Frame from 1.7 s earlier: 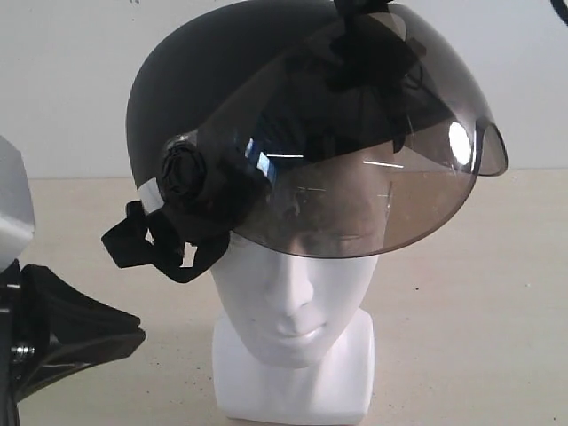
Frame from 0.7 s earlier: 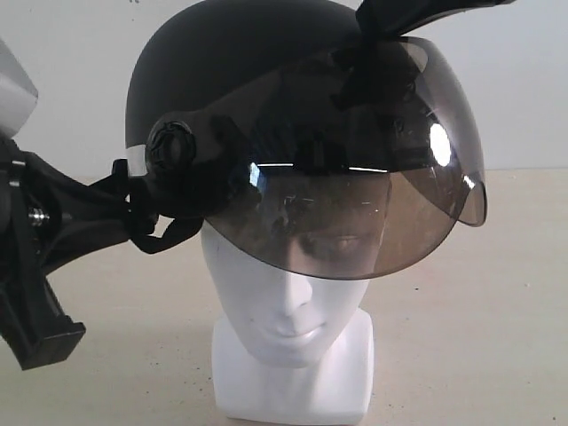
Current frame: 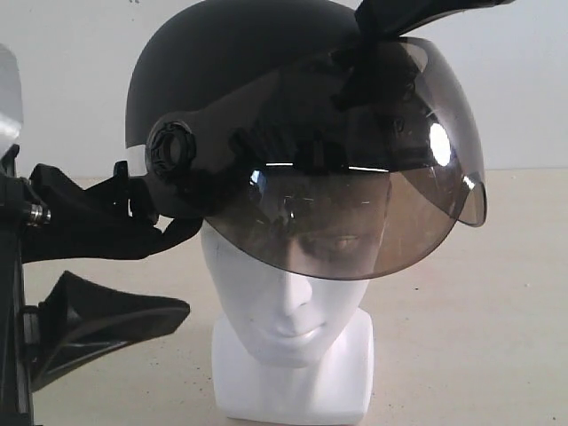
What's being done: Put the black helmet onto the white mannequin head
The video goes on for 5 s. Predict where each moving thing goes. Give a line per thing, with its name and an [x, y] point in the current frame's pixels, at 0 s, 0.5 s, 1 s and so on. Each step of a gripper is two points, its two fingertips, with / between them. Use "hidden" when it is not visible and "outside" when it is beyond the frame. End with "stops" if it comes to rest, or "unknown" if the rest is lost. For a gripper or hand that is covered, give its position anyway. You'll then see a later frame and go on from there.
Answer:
black helmet with tinted visor: [304, 136] [304, 136] [305, 137] [305, 151] [300, 167] [302, 169] stops
left gripper: [167, 240]/[188, 309] [175, 250]/[191, 298] [183, 260]/[193, 288] [189, 273]/[193, 286] [182, 275]/[180, 289] [162, 241]/[165, 293] [52, 169]/[86, 235] [43, 141]/[76, 198] [99, 143]/[112, 175] [155, 149]/[154, 164] [153, 147]/[152, 162]
right gripper: [357, 18]/[365, 36] [344, 20]/[352, 39] [331, 23]/[339, 41] [280, 67]/[291, 85] [254, 153]/[270, 175] [258, 155]/[275, 178] [270, 127]/[287, 151] [324, 103]/[339, 124] [407, 80]/[417, 98] [438, 64]/[449, 84] [426, 70]/[440, 92]

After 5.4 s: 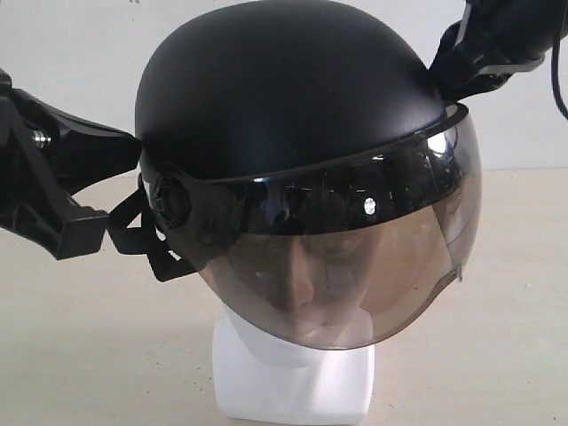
black helmet with tinted visor: [303, 170] [298, 170] [292, 171] [292, 171] [292, 171] [290, 171] [289, 170] [287, 170] [283, 170] [284, 170] [290, 170]
left gripper: [140, 143]/[138, 156] [139, 143]/[137, 155] [138, 141]/[136, 153] [137, 140]/[136, 151] [137, 140]/[136, 151] [141, 123]/[138, 134] [121, 95]/[119, 108] [107, 87]/[105, 101] [107, 89]/[105, 104] [109, 91]/[106, 106] [97, 80]/[94, 96]
right gripper: [429, 76]/[443, 99] [424, 84]/[437, 106] [418, 94]/[430, 114] [419, 93]/[432, 113] [418, 90]/[433, 112] [395, 87]/[411, 109] [384, 87]/[400, 109] [394, 100]/[410, 122] [408, 121]/[425, 144] [416, 119]/[433, 144] [414, 95]/[431, 121]

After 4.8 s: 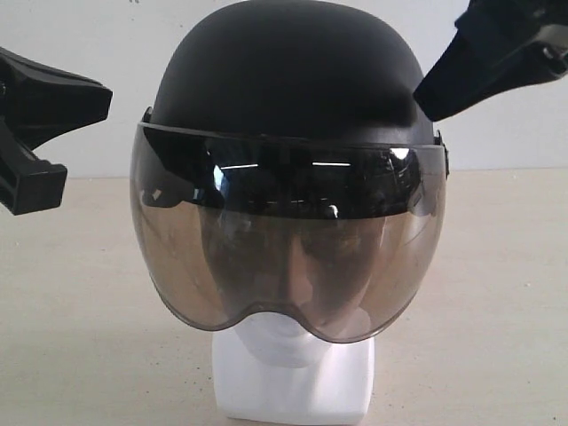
left gripper: [111, 92]/[108, 107] [75, 60]/[73, 78] outside outside outside outside outside outside outside outside outside

